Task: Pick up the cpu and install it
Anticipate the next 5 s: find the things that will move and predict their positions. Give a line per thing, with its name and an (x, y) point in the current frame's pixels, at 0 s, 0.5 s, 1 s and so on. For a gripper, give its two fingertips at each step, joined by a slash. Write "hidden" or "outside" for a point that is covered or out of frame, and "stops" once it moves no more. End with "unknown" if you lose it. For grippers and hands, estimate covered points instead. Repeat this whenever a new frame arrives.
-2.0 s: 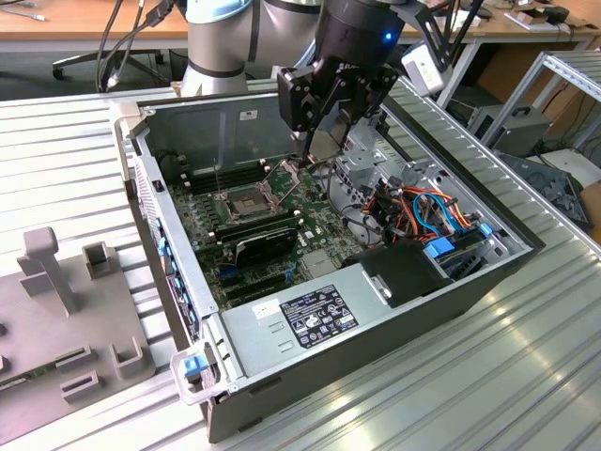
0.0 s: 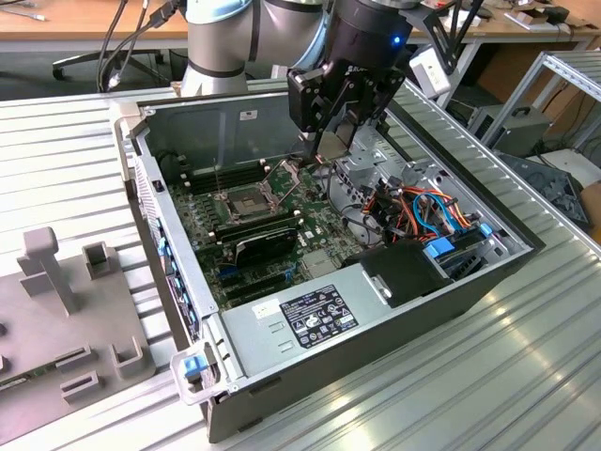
gripper: (339, 146)/(310, 153) (341, 146)/(312, 153) (344, 146)/(316, 153) (346, 151)/(318, 158) (345, 151)/(318, 158) (345, 151)/(318, 159) (345, 152)/(317, 159) stops

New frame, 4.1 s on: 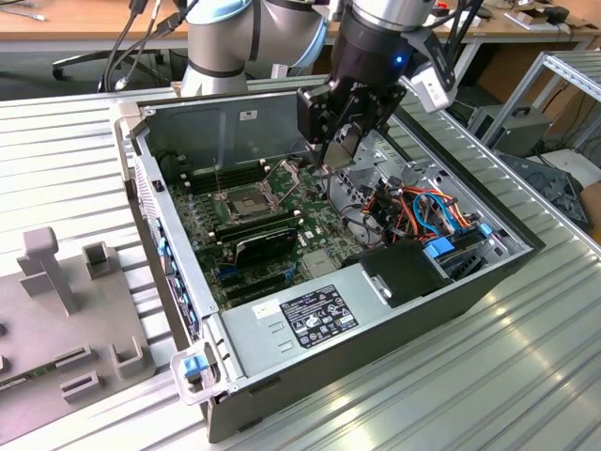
square silver CPU: (337, 156) (336, 157) (336, 158) (333, 157) (329, 153) (327, 151) (324, 149) (322, 147) stops
gripper: (344, 155)/(317, 162) (344, 156)/(316, 163) (343, 156)/(316, 164) (341, 155)/(314, 162) (337, 150)/(310, 157) (335, 147)/(308, 154) (332, 145)/(305, 152) (330, 144)/(303, 150) stops

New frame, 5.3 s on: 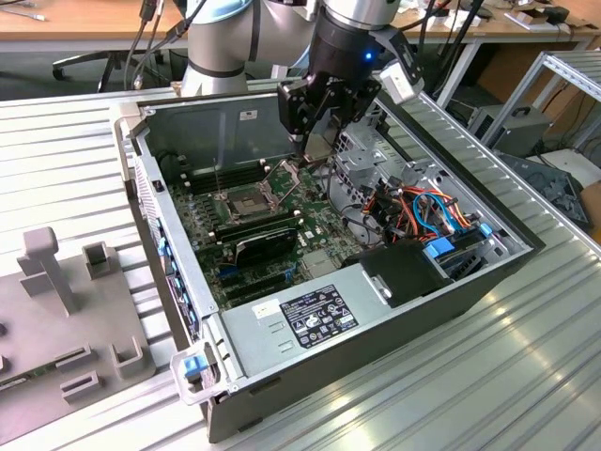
square silver CPU: (317, 148) (317, 149) (316, 150) (314, 150) (312, 150) (312, 150) (311, 151) (310, 152) stops
gripper: (326, 145)/(299, 152) (325, 147)/(299, 154) (323, 147)/(297, 153) (321, 146)/(295, 152) (320, 146)/(294, 153) (319, 148)/(293, 154) (318, 149)/(293, 156) (318, 151)/(292, 157) stops

